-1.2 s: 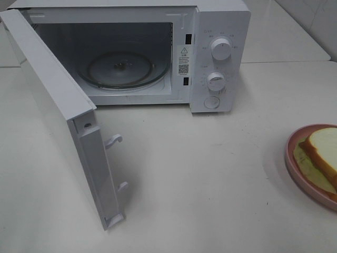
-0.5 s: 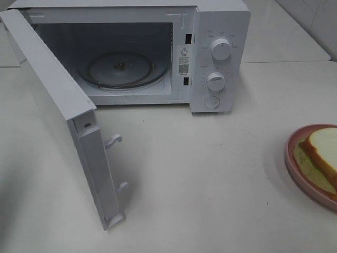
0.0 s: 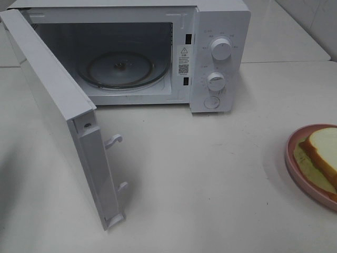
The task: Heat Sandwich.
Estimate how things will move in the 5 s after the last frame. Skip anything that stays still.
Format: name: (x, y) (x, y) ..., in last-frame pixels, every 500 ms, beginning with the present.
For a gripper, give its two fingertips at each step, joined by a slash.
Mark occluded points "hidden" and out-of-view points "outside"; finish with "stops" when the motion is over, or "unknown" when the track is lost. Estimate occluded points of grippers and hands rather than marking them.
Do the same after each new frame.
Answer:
white microwave door: (60, 109) (60, 109) (67, 107) (81, 100) (90, 89) (100, 79) (108, 69) (108, 66) stops
black robot gripper: outside outside outside (48, 78)/(56, 102) (84, 73)/(93, 96) (119, 67)/(130, 90) (152, 63)/(164, 85) (163, 64)/(178, 84) (163, 75)/(176, 92) (152, 106)/(159, 123) (142, 125)/(145, 147)

